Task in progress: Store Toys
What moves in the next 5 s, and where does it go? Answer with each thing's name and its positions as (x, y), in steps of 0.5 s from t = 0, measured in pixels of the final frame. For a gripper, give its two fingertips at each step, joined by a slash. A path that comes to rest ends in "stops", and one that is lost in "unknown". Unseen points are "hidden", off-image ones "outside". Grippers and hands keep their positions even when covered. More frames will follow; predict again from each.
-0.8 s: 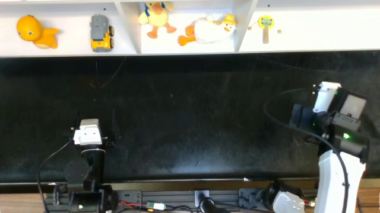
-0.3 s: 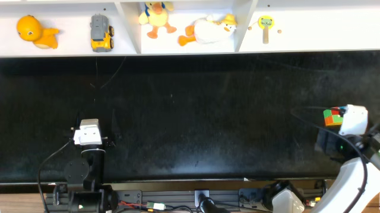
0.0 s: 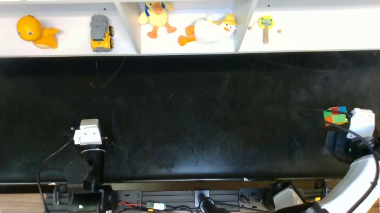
multicolored puzzle cube: (335, 116) (335, 116) (335, 116) (335, 116) (333, 115) (333, 115) (338, 104) (344, 78) (340, 50) (330, 37) (326, 35)
robot's right gripper: (326, 140)/(360, 142) (332, 138)/(364, 139) (332, 128)/(363, 126) (328, 119)/(358, 117) (323, 119)/(351, 119) (330, 117)/(344, 117) (331, 113)/(346, 113) (341, 79)/(357, 77) (335, 54)/(351, 50) (327, 38)/(343, 35) (323, 38)/(338, 34)

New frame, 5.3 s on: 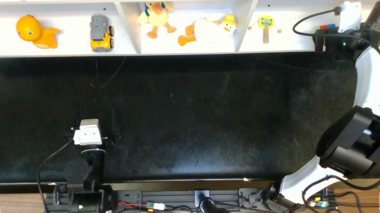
robot's right gripper: (316, 38)/(346, 32) (316, 38)/(347, 32) (319, 38)/(351, 32) (307, 69)/(339, 64) (264, 72)/(296, 63) (251, 89)/(282, 86) (251, 106)/(282, 103) (254, 109)/(286, 106) (262, 106)/(296, 105) (270, 105)/(304, 107) (270, 105)/(304, 107)

